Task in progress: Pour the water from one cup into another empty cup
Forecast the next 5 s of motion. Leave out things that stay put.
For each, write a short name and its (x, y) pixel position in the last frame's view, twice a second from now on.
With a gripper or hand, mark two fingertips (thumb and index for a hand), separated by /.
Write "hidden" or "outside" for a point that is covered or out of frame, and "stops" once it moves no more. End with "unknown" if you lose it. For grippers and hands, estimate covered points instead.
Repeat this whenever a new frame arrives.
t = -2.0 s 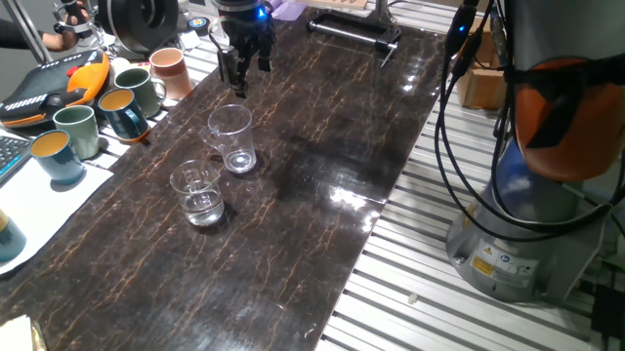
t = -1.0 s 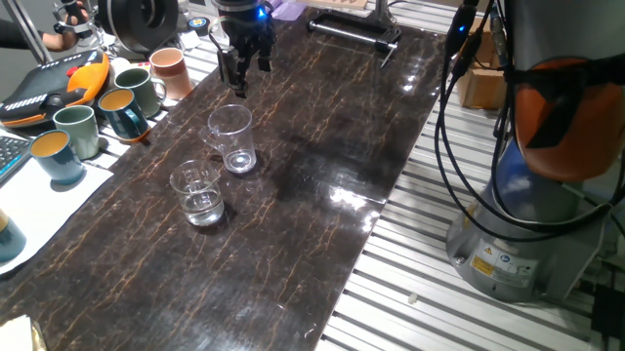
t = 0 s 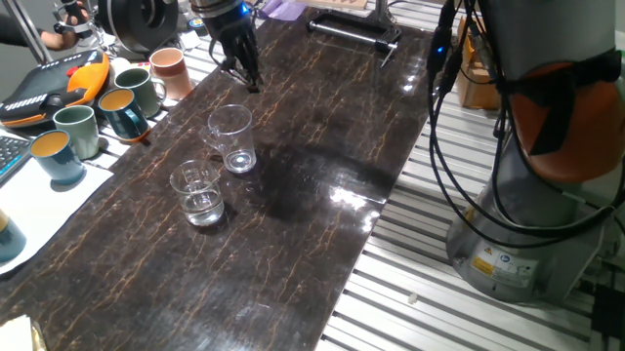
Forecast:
human hand: (76, 20)/(83, 9) (75, 18)/(83, 8) (74, 17)/(83, 7) outside outside outside (9, 18)/(8, 6) (13, 18)/(23, 6) (17, 19)/(28, 8) (19, 22)/(30, 10) (21, 24)/(31, 12)
gripper: (255, 90)/(257, 85) (256, 87)/(256, 87) (256, 87)/(256, 87) (257, 88)/(257, 88) (254, 89)/(254, 89) (225, 103)/(225, 103) (208, 131)/(208, 131) (195, 149)/(199, 145) (189, 159)/(204, 144) (191, 168)/(204, 152) (196, 173)/(208, 159)

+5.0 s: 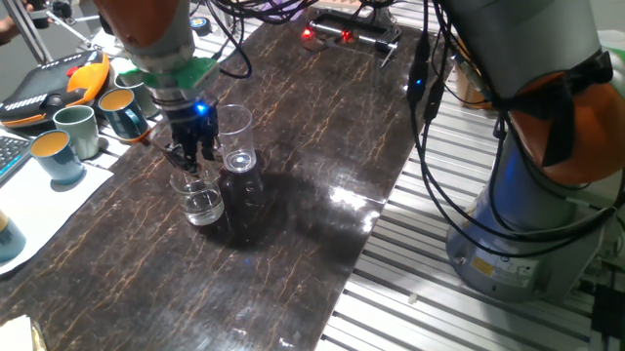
clear glass cup: (198, 194) (198, 194) (198, 194) (198, 194) (197, 188) (198, 166) (207, 139) (221, 112) (240, 99) (239, 99) (240, 94)
human hand: (21, 24)/(31, 12) (22, 25)/(32, 13) (22, 25)/(32, 13) (22, 25)/(32, 12) (20, 23)/(30, 11) outside outside outside outside outside (14, 17)/(19, 5)
gripper: (196, 173)/(208, 159) (199, 174)/(209, 163) (202, 172)/(206, 168) (204, 170)/(204, 169) (202, 166)/(203, 166) (202, 150)/(202, 150) (217, 120)/(217, 119) (230, 86)/(231, 86) (248, 76)/(249, 75) stops

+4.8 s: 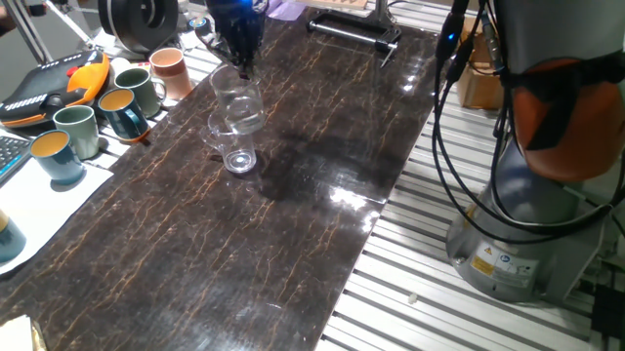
clear glass cup: (238, 98) (243, 88) (246, 71) (248, 59) (248, 58) (246, 60) (243, 64) (239, 68) (238, 72) (237, 76) (235, 80)
gripper: (248, 76)/(249, 75) (249, 75)/(249, 74) (253, 47)/(254, 46) (255, 31)/(256, 30) (251, 33)/(252, 32) (247, 38)/(247, 37) (242, 44)/(243, 43) (239, 48)/(239, 47) (237, 55)/(237, 54) stops

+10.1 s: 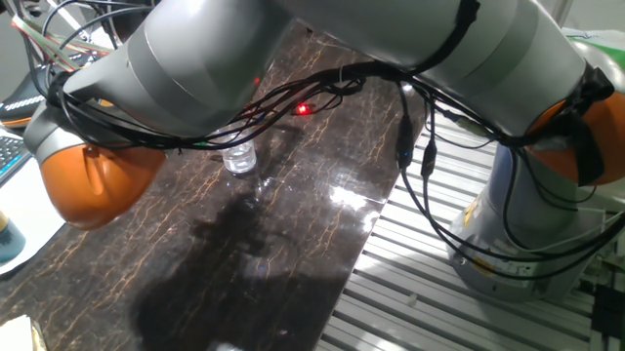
gripper: (237, 53)/(237, 52) (236, 54)/(236, 53) (235, 56)/(235, 56) (233, 60)/(233, 59) (232, 64)/(232, 64) stops

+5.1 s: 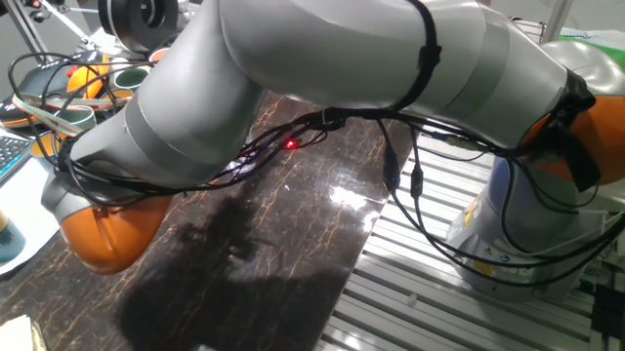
clear glass cup: hidden hidden (249, 68) (251, 65) (253, 58) (253, 57) (254, 60) (254, 64) (254, 71) (255, 79) (262, 86)
gripper: (232, 67)/(232, 66) (233, 60)/(233, 59) (237, 51)/(237, 50) (244, 42)/(244, 41) (248, 36)/(248, 35) (251, 33)/(251, 32) (255, 35)/(256, 34) (256, 40)/(257, 40) (258, 49)/(259, 48) (258, 59)/(259, 58) (267, 69)/(267, 68)

